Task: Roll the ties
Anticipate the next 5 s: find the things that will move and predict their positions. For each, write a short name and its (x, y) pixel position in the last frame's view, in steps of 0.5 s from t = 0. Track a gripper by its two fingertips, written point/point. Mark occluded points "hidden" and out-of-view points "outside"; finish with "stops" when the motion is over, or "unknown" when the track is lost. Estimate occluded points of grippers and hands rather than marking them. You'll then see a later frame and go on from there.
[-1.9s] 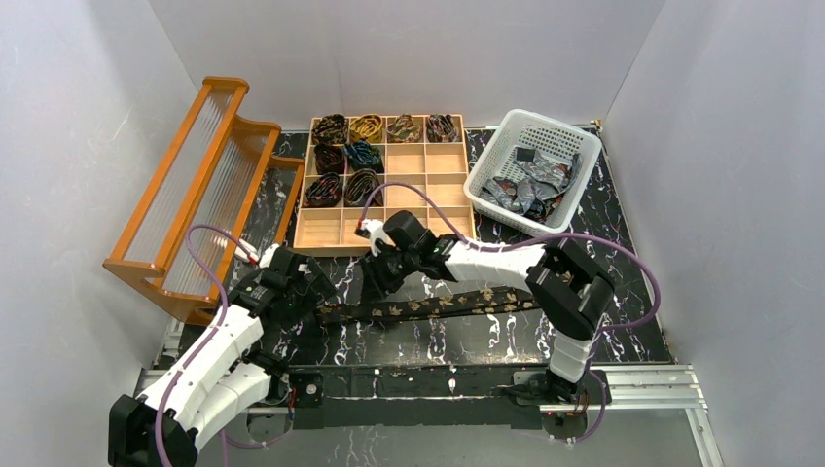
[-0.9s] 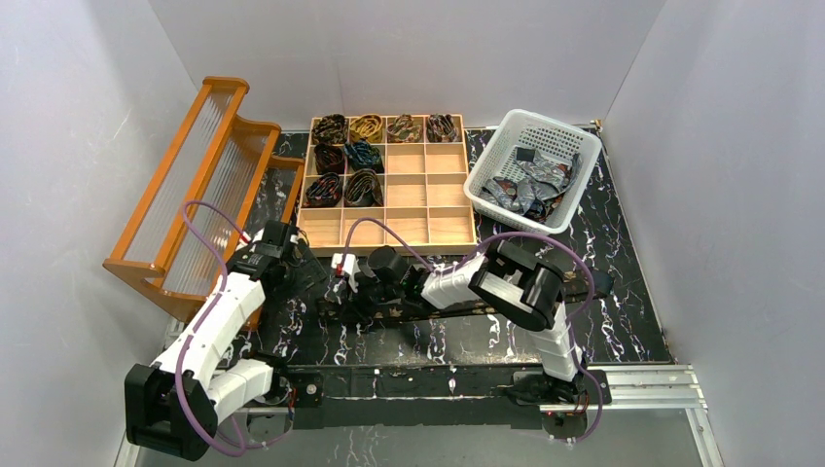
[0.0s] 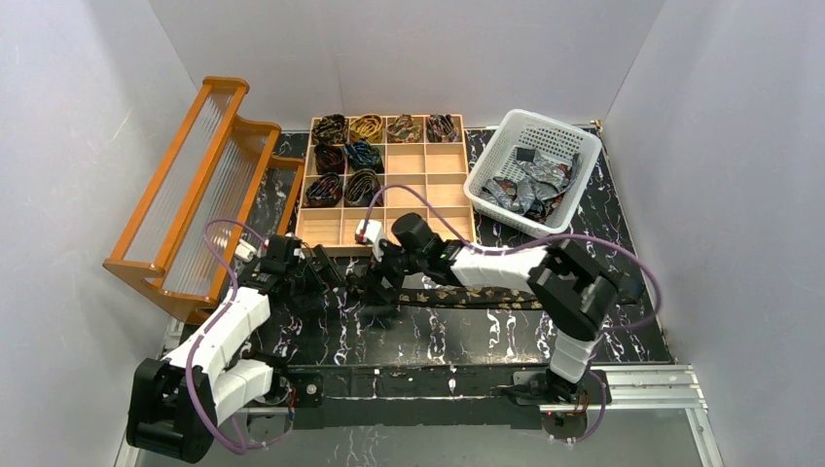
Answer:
robot's left gripper: (321, 305)/(347, 283) (320, 298)/(345, 276) (319, 298)/(345, 278) (331, 294)/(354, 278) (341, 290)/(351, 284) (346, 288)/(346, 288) (339, 303)/(340, 303) (312, 311)/(337, 289) (310, 311)/(336, 290) (318, 308)/(341, 287) (331, 311)/(341, 301)
robot's right gripper: (363, 297)/(373, 271) (371, 284)/(378, 279) (366, 287)/(367, 286) (367, 287)/(368, 286) (366, 291)/(367, 291) (361, 290)/(365, 287) (359, 293)/(373, 270) (348, 308)/(352, 277) (351, 314)/(351, 291) (358, 310)/(357, 301) (360, 312)/(359, 302)

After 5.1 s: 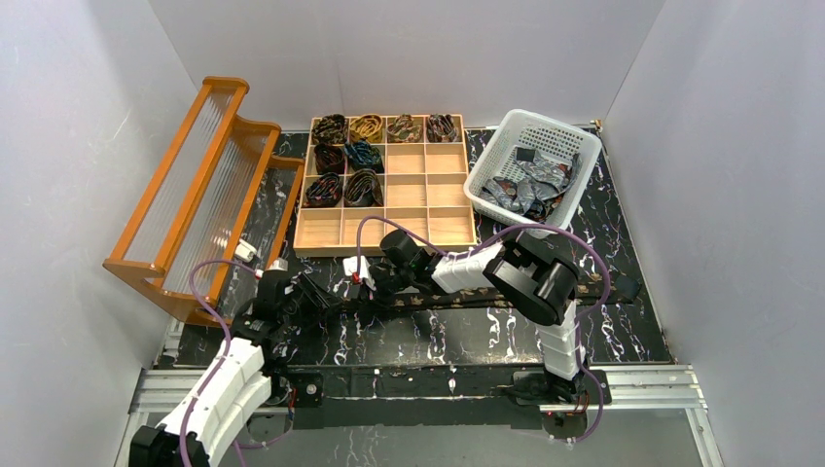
robot's left gripper: (332, 311)/(341, 302) (341, 305)/(341, 305) (335, 304)/(335, 304) (334, 303)/(334, 303) (333, 304)/(333, 304) (324, 308)/(335, 298) (329, 304)/(330, 302) (330, 305)/(330, 305) (330, 304)/(330, 304) (336, 284)/(336, 284) (366, 284)/(366, 284)
robot's right gripper: (360, 312)/(359, 302) (360, 314)/(358, 301) (356, 280)/(373, 254) (361, 303)/(361, 303) (350, 305)/(350, 305) (352, 306)/(352, 306) (351, 306)/(351, 306) (357, 294)/(358, 294) (368, 305)/(368, 305) stops

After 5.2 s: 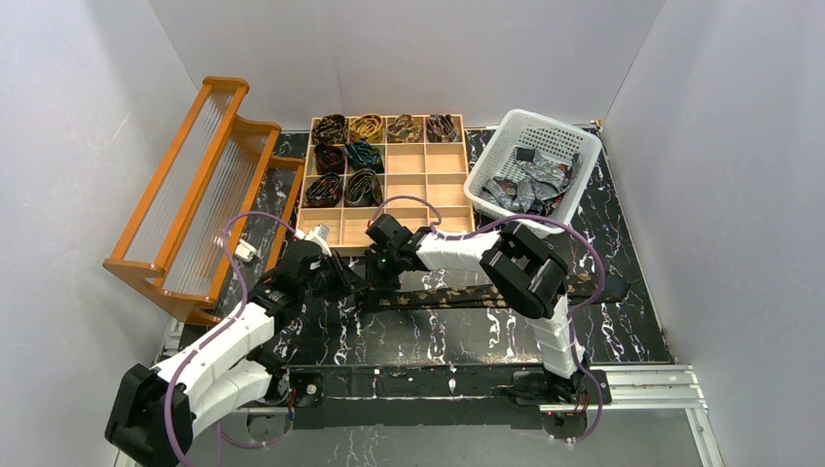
robot's left gripper: (370, 284)/(370, 284) (369, 276)/(369, 276) (379, 283)/(379, 283) (391, 293)/(395, 292) (370, 274)/(394, 266) (347, 297)/(369, 284) (353, 299)/(372, 286) (354, 300)/(373, 288) (360, 298)/(373, 286) (362, 301)/(372, 292) (363, 300)/(370, 294)
robot's right gripper: (364, 300)/(364, 300) (378, 291)/(378, 291) (398, 282)/(399, 282) (414, 267)/(419, 268) (398, 269)/(417, 272) (380, 279)/(397, 279) (386, 291)/(396, 294) (387, 295)/(395, 298) (387, 292)/(389, 294) (388, 292)/(390, 292) (391, 293)/(396, 295)

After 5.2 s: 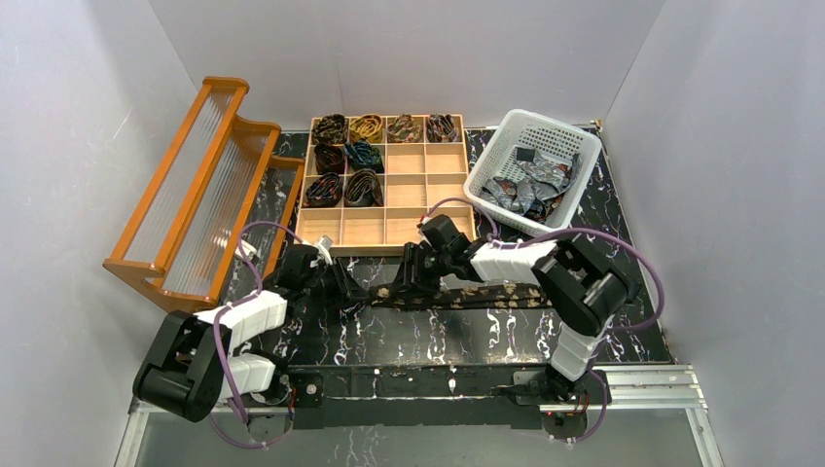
robot's left gripper: (363, 300)/(368, 297) (354, 300)/(368, 291) (354, 299)/(368, 290) (358, 299)/(370, 289) (357, 300)/(369, 291) (350, 300)/(365, 290) (342, 304)/(359, 293) (345, 304)/(362, 293) (346, 303)/(363, 292) (354, 302)/(369, 292) (360, 302)/(372, 294)
robot's right gripper: (390, 290)/(406, 295) (388, 281)/(408, 284) (388, 293)/(397, 297) (380, 290)/(384, 292) (382, 293)/(391, 298) (384, 284)/(402, 285) (382, 291)/(398, 296) (379, 288)/(394, 295) (387, 289)/(389, 290) (395, 292)/(397, 293) (401, 298)/(406, 300)

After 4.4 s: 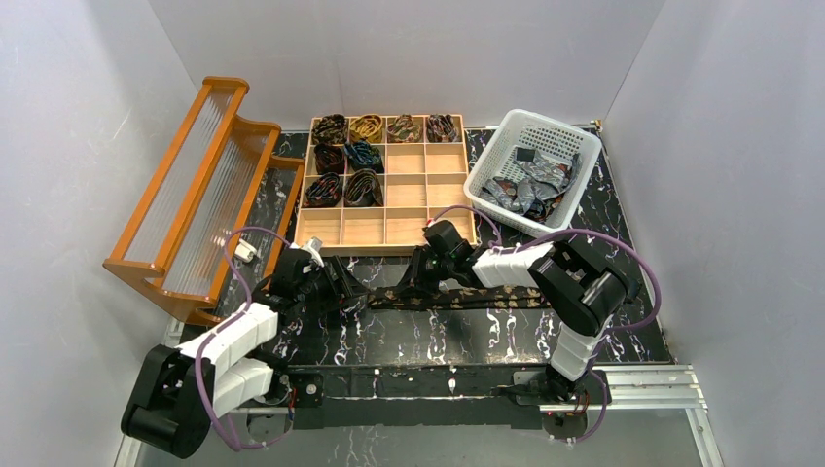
robot's left gripper: (353, 302)/(368, 291) (360, 302)/(373, 293) (365, 304)/(375, 298) (340, 294)/(361, 283) (321, 302)/(343, 287) (320, 304)/(343, 288) (319, 304)/(343, 288) (316, 306)/(340, 289) (317, 307)/(343, 289) (326, 302)/(353, 285) (329, 305)/(355, 289)
robot's right gripper: (395, 292)/(397, 293) (400, 296)/(404, 298) (399, 295)/(410, 300) (388, 283)/(408, 266) (384, 317)/(384, 284) (383, 317)/(381, 287) (378, 308)/(378, 297) (358, 308)/(358, 293) (361, 286)/(382, 258) (382, 294)/(396, 297) (379, 295)/(386, 297)

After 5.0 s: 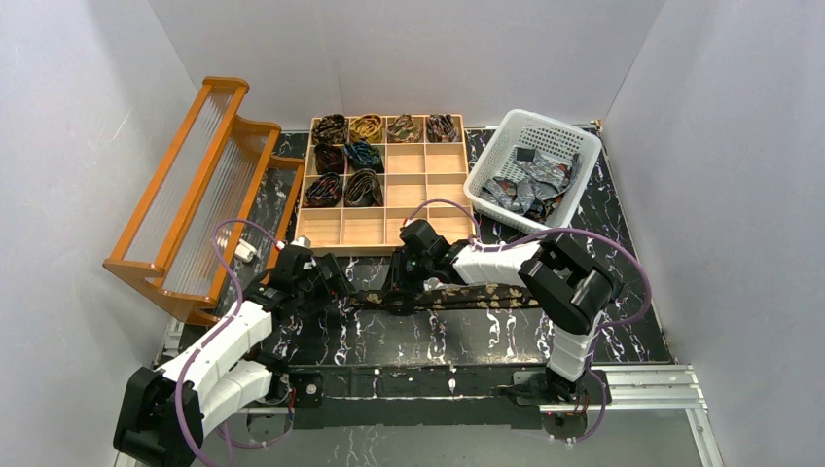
robot's left gripper: (329, 305)/(355, 290) (338, 305)/(361, 291) (354, 302)/(369, 293) (360, 303)/(369, 296) (355, 301)/(366, 294) (362, 299)/(363, 298) (352, 298)/(353, 297) (341, 291)/(342, 291) (339, 290)/(340, 289) (334, 286)/(335, 286) (347, 283)/(348, 283)
robot's right gripper: (380, 296)/(386, 297) (385, 300)/(388, 301) (386, 300)/(387, 300) (384, 299)/(385, 299) (383, 298)/(384, 298) (381, 297)/(384, 298) (375, 285)/(387, 287) (390, 290)/(402, 290) (384, 295)/(396, 296) (391, 278)/(404, 282) (425, 256)/(441, 264)

